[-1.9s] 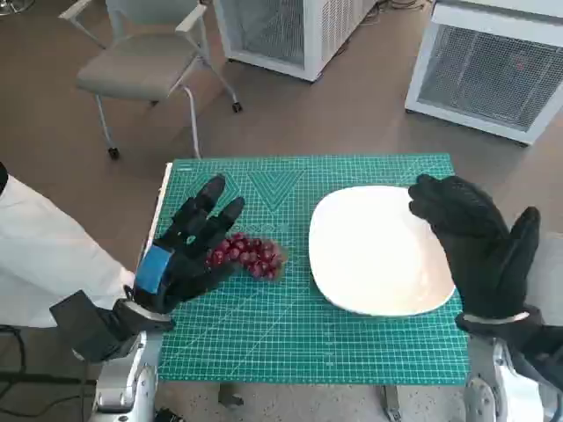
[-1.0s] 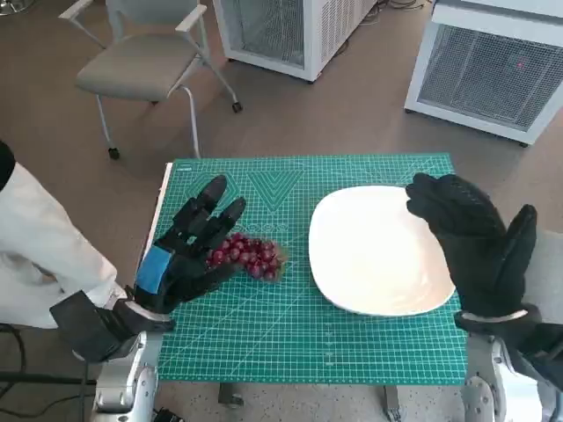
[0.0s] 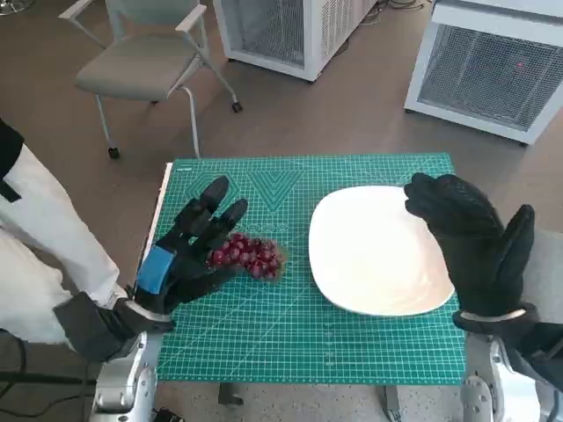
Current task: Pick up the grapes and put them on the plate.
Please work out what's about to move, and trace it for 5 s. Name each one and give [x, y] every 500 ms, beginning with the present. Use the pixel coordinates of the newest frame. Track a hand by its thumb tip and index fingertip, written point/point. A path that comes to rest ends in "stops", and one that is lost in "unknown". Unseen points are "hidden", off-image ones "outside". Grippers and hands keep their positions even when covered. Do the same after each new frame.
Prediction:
left robot hand: [241, 267]/[245, 202] [245, 280]/[236, 193] [244, 295]/[252, 207] [248, 288]/[255, 212] [253, 281]/[259, 218] [255, 276]/[261, 223] [254, 277]/[262, 228] [254, 278]/[263, 228] [253, 282]/[265, 227] [254, 276]/[266, 233] [254, 273]/[267, 237]

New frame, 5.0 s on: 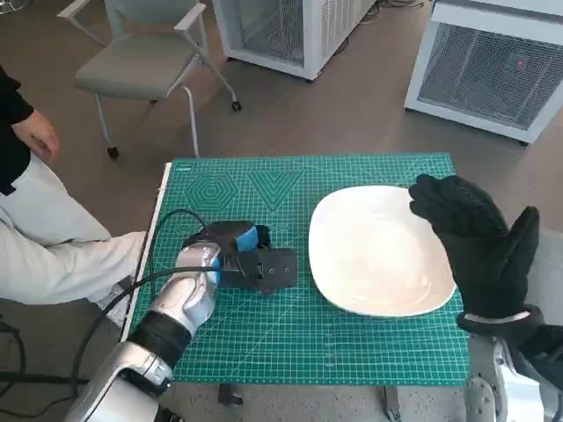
bunch of red grapes: [244, 263] [240, 261] [242, 238] [243, 224] [262, 213] [310, 202] [354, 196] [373, 203] [377, 227] [371, 277] [373, 275]
left robot hand: [254, 273]/[267, 237] [251, 268]/[265, 237] [250, 248]/[267, 216] [247, 240]/[268, 201] [266, 232]/[289, 190] [316, 221]/[342, 182] [363, 215]/[390, 180] [382, 220]/[408, 188] [386, 222]/[410, 194] [387, 220]/[416, 205] [378, 222]/[421, 174]
right robot hand: [531, 209]/[424, 178] [530, 209]/[423, 178] [530, 209]/[423, 177] [529, 208]/[422, 177] [530, 209]/[422, 177] [532, 209]/[423, 176] [536, 211]/[426, 176] [544, 215]/[433, 178] stops

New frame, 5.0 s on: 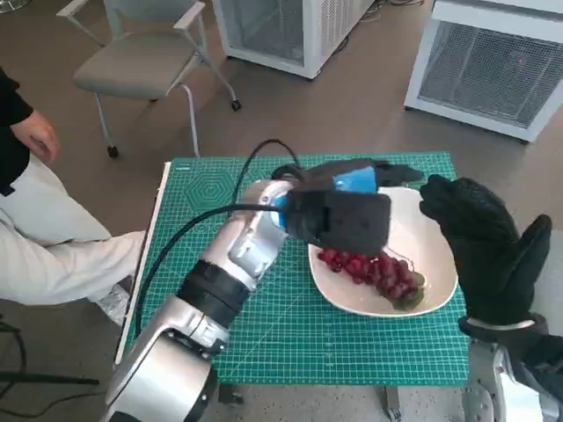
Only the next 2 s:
left robot hand: [378, 222]/[421, 174] [339, 210]/[351, 131] [277, 222]/[279, 163] [263, 233]/[265, 175] [249, 243]/[251, 187]
right robot hand: [545, 217]/[435, 178] [542, 215]/[432, 178] [538, 211]/[429, 175] stops

